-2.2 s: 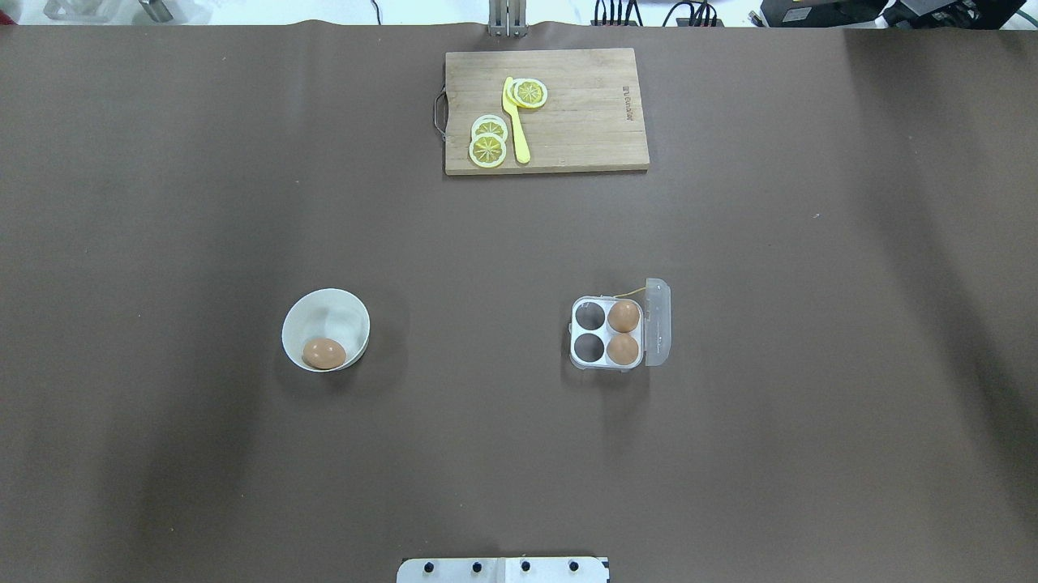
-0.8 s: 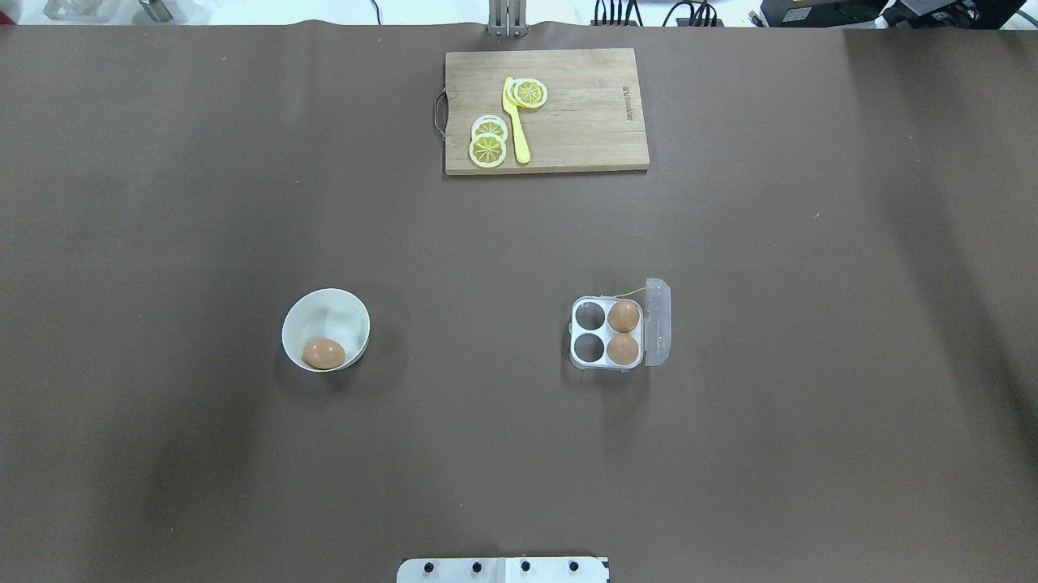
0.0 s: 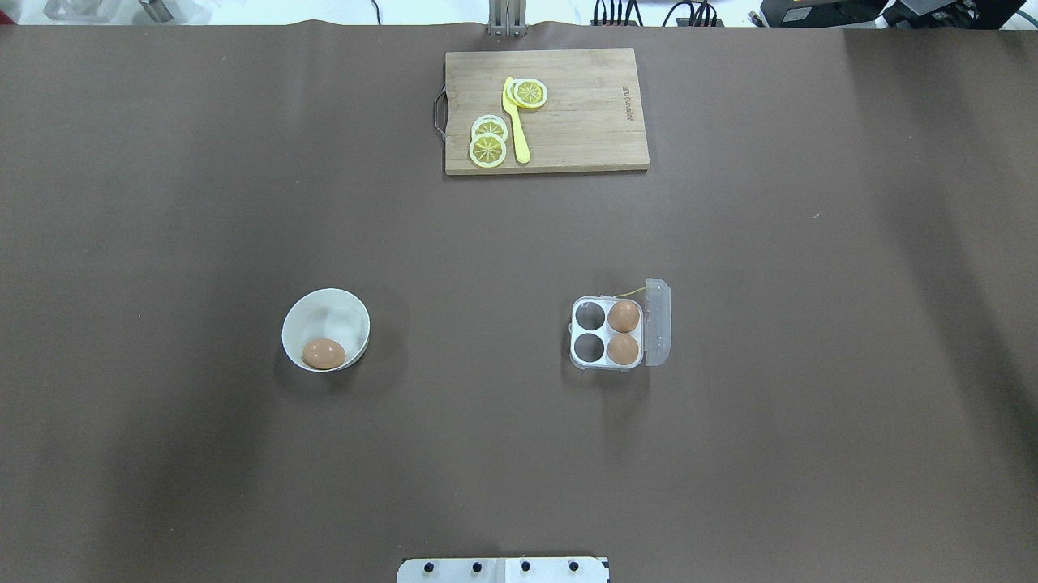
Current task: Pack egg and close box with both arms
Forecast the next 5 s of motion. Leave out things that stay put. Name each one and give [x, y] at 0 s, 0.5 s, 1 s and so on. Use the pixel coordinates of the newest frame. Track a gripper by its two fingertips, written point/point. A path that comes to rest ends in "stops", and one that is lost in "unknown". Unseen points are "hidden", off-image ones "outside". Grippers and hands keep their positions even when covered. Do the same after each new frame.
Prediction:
robot's left gripper: outside outside outside [124, 236]/[188, 200] [253, 281]/[311, 242] [299, 325]/[350, 282] [311, 341]/[355, 303] [315, 346]/[351, 314] [320, 350]/[353, 319] [319, 353]/[351, 321] [310, 358]/[342, 326]

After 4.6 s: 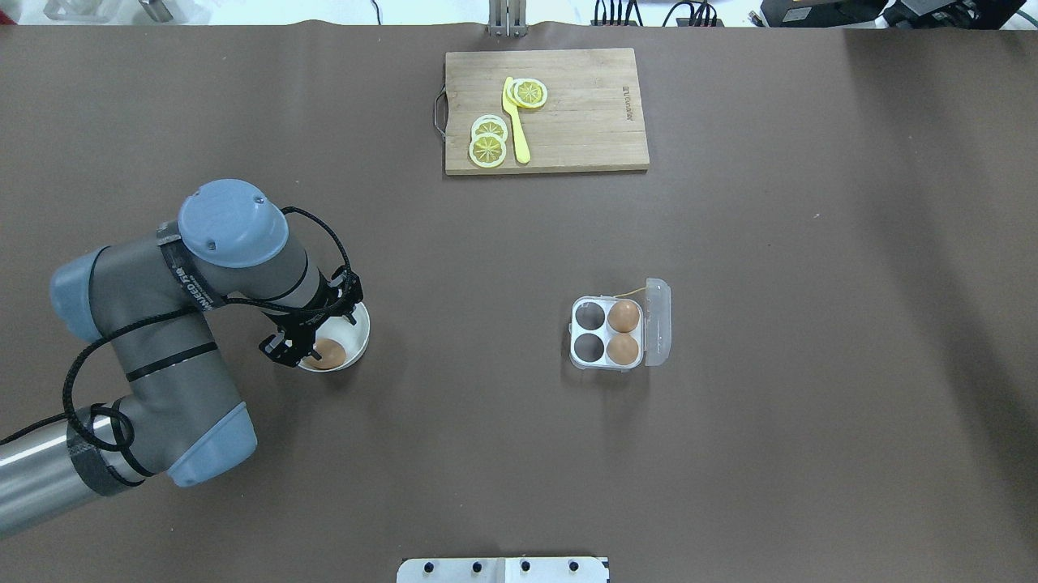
brown egg: [324, 353] [326, 354] [328, 355] [326, 356] [326, 351] [355, 320] [398, 284] [478, 265] [543, 287] [557, 287] [568, 289]
robot's left gripper: [317, 353]/[350, 322] [309, 359]/[341, 327] [316, 371]/[346, 339] [317, 373]/[342, 347] [316, 369]/[341, 343] [315, 346]/[347, 326] [380, 284]/[417, 283] [463, 270]/[497, 282] [528, 286]/[556, 306] [543, 277]/[572, 298] [548, 287]/[577, 307]

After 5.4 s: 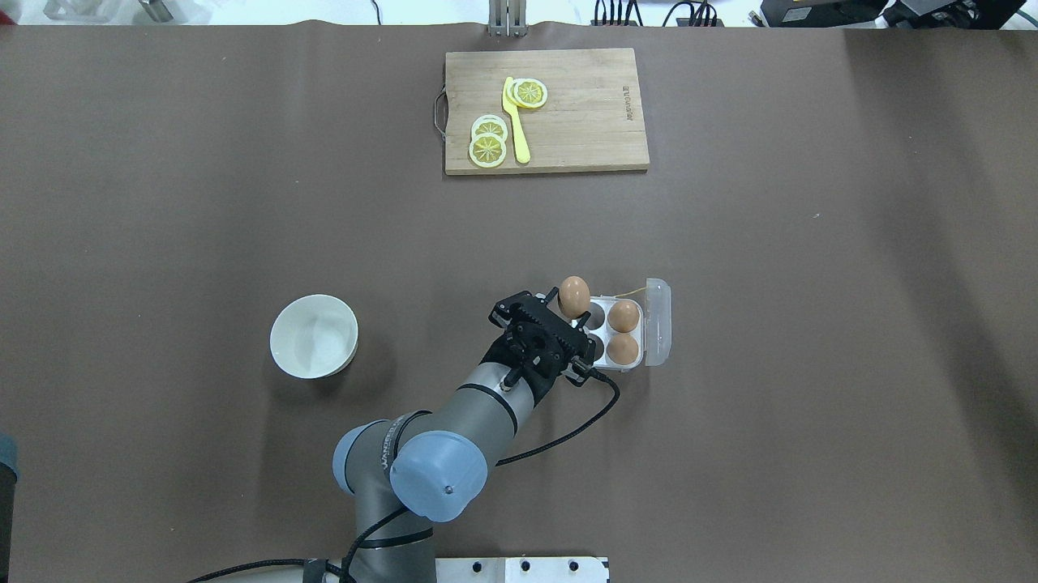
brown egg: [574, 296] [582, 310] [587, 318] [589, 326] [590, 333] [592, 340] hidden hidden [592, 342] stops
robot's left gripper: [558, 293]/[585, 314] [565, 307]/[591, 329] [570, 313]/[595, 337] [574, 322]/[598, 346] [579, 329]/[603, 351] [582, 328]/[607, 352] [590, 319]/[623, 350] [583, 288]/[630, 319] [490, 234]/[542, 255] [319, 197]/[377, 205] [144, 188]/[205, 191]
robot's right gripper: outside outside outside outside outside outside outside outside outside outside [941, 192]/[1000, 183]

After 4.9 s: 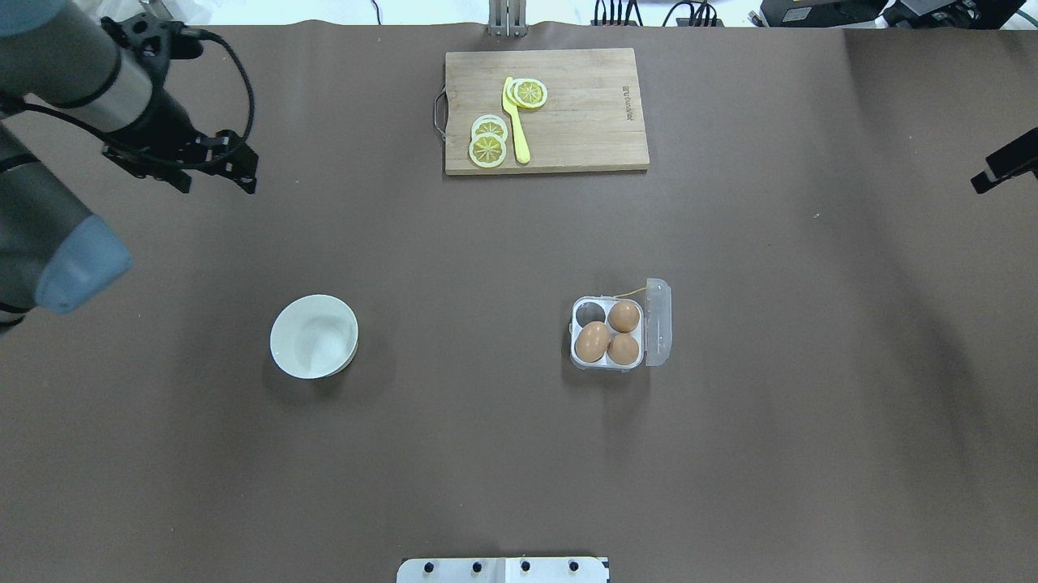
robot's left gripper: [193, 186]/[253, 188] [35, 199]/[100, 204] outside/[37, 207] outside/[29, 201] outside/[19, 193] outside/[15, 189] outside/[11, 194] outside outside outside outside
robot's right gripper: [978, 187]/[1035, 177] [834, 207]/[895, 203] [721, 252]/[738, 252] [679, 283]/[679, 283] [646, 296]/[646, 296] [622, 295]/[622, 295] [639, 276]/[639, 276] [789, 207]/[789, 207] [946, 181]/[984, 175] outside outside

